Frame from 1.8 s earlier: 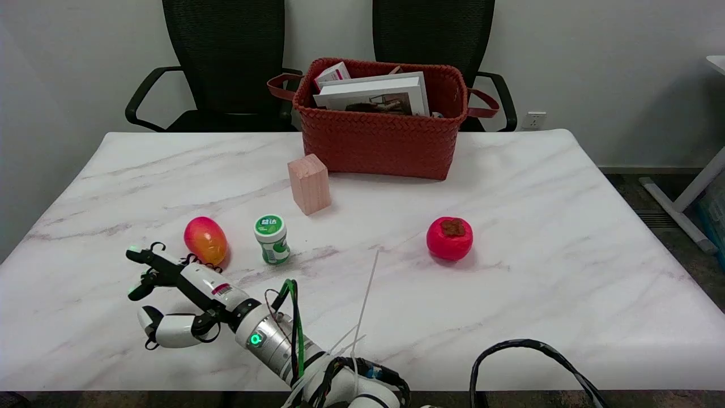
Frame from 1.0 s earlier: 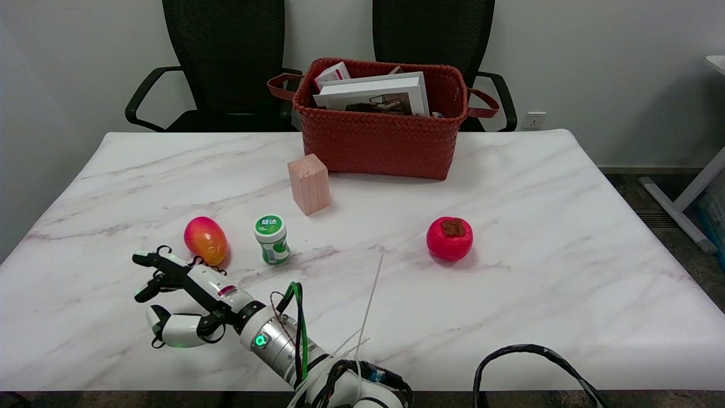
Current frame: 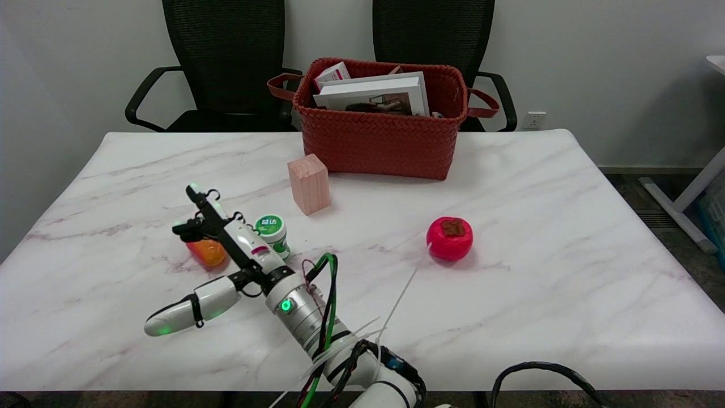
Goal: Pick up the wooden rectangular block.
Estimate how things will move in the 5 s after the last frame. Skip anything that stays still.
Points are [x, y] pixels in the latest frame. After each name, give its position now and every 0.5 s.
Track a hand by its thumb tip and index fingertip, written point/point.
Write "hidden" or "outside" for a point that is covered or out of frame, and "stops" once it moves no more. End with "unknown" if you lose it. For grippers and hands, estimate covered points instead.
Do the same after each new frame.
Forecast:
five-fingered robot hand: [148, 329]/[191, 187] [170, 284]/[217, 148] [190, 258]/[244, 119] [225, 229]/[287, 105] [261, 201]/[330, 91] [274, 174]/[349, 88] [288, 147]/[369, 86] [284, 156]/[364, 99] [281, 165]/[359, 111] [278, 175]/[353, 124] [277, 179]/[349, 131]

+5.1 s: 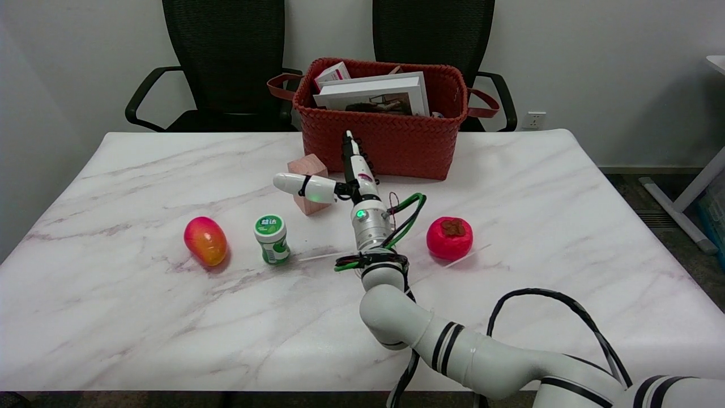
five-fingered robot hand: [276, 180]/[348, 133] [276, 184]/[345, 140] [276, 187]/[341, 146] [274, 188]/[337, 151] [275, 190]/[336, 154] [274, 193]/[334, 155] [272, 193]/[332, 155] [270, 191]/[318, 162] [270, 186]/[311, 171] stops

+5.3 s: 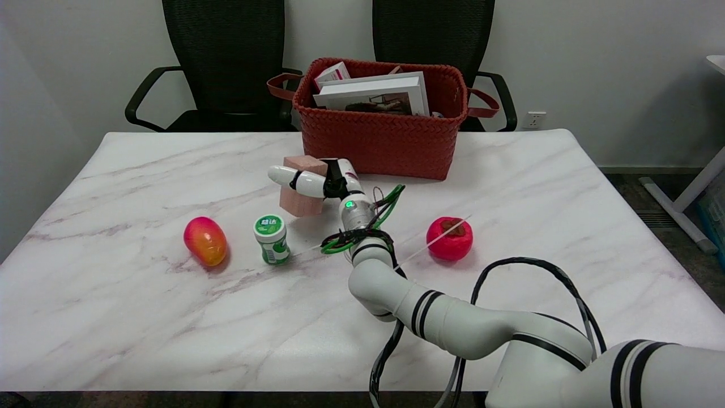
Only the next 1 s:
wooden rectangular block: [304, 186] [302, 173] [304, 146]
five-fingered robot hand: [271, 172]/[310, 163] [270, 160]/[309, 150] [270, 133]/[313, 121]

